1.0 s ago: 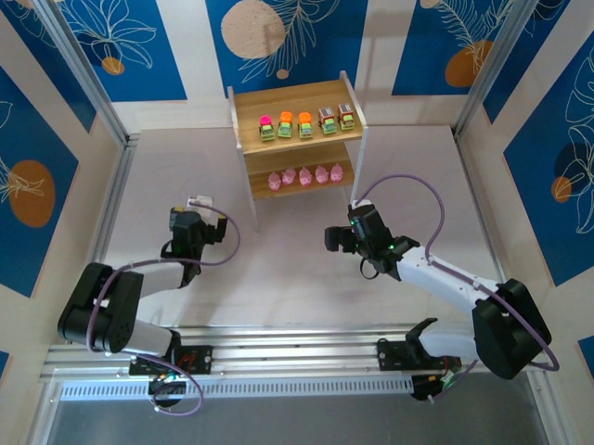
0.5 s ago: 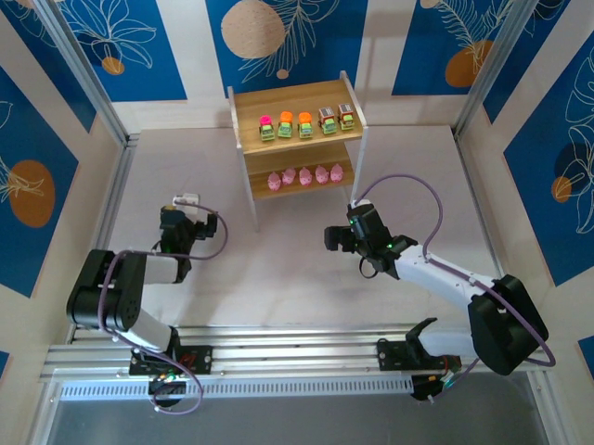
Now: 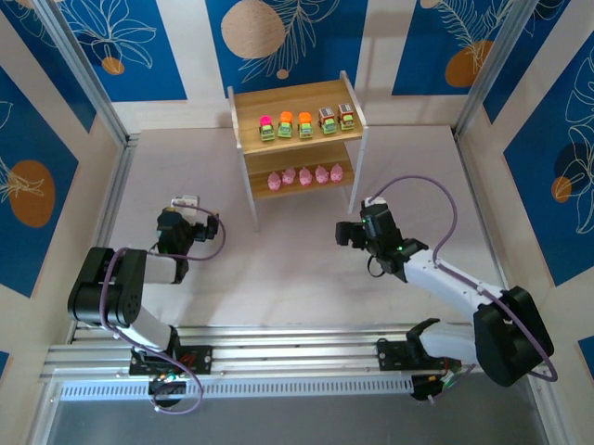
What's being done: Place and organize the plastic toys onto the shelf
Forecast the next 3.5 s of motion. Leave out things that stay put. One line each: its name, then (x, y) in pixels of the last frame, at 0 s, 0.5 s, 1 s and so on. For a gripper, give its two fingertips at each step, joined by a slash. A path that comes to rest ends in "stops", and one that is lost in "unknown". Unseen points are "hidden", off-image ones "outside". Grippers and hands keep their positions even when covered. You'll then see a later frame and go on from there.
robot's right gripper: (344, 227)/(376, 227) (364, 208)/(397, 208) (365, 205)/(396, 201) (376, 204)/(406, 203) (372, 208)/(401, 205) (373, 205)/(403, 203) stops

